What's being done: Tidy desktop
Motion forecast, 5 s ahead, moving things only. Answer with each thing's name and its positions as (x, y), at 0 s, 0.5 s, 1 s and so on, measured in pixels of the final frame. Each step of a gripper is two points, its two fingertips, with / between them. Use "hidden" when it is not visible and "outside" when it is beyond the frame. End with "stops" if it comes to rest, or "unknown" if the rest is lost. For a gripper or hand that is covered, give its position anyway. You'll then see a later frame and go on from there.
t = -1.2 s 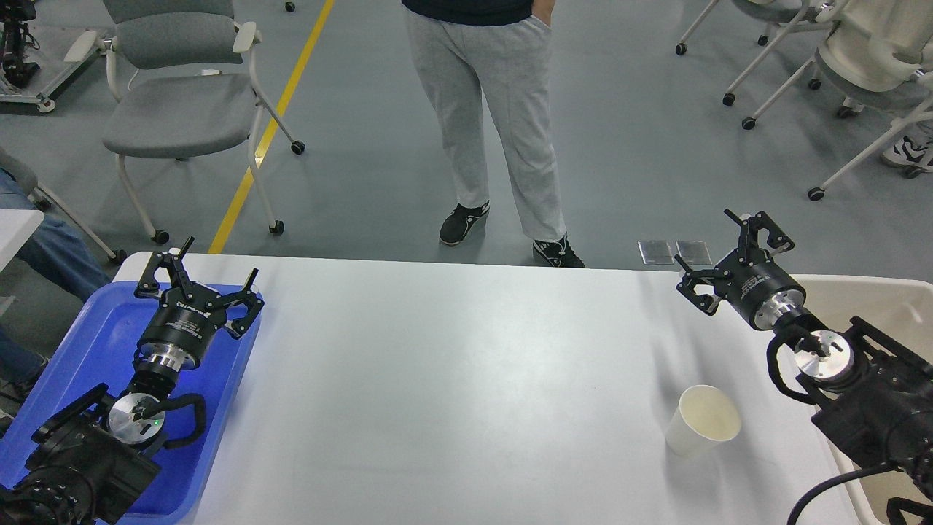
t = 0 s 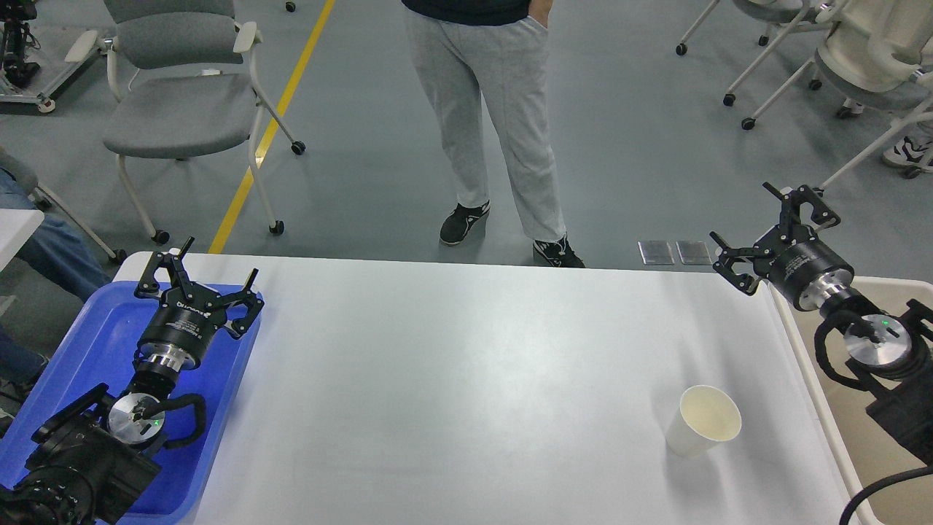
white paper cup: (703, 420) (703, 420) (703, 420) (703, 420) (703, 420) (703, 420) (703, 420) (703, 420) (706, 416) (720, 397) (769, 333)
robot's right gripper: (764, 186)/(714, 228) (840, 120)/(782, 172) (925, 53)/(859, 125) (870, 157)/(859, 226) (774, 312)/(816, 339) (705, 375)/(751, 379) (689, 384)/(733, 388) (701, 394)/(733, 398) (716, 414)/(716, 414) (725, 400)/(725, 400) (771, 333)/(771, 333)

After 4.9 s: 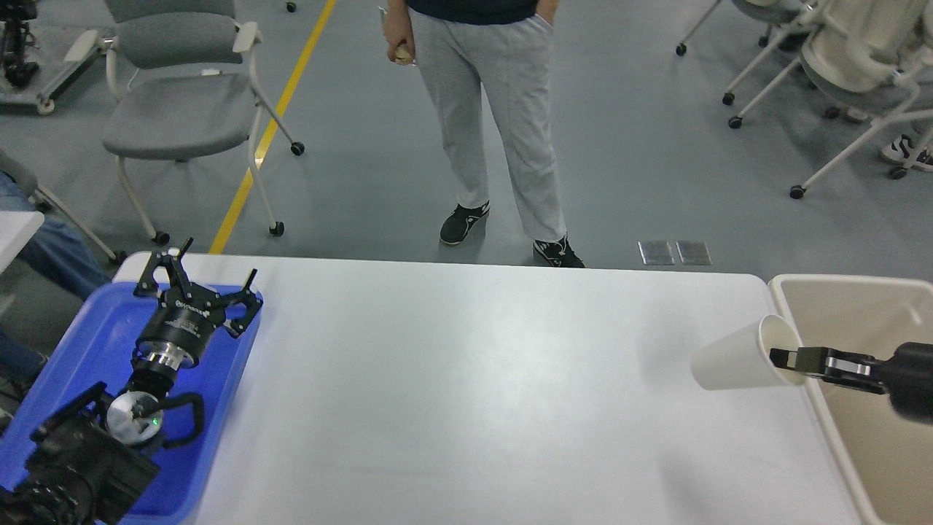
white paper cup: (749, 356) (848, 244) (910, 202) (911, 267) (900, 355) (892, 397) (894, 397) hidden hidden hidden hidden
robot's right gripper: (754, 357)/(754, 357) (858, 242)/(858, 242) outside (932, 269)/(932, 269) (925, 373)/(925, 373) (904, 426)/(904, 426) outside/(900, 434) outside/(918, 427) outside/(920, 353) (921, 171)/(853, 212) (795, 92)/(727, 131)

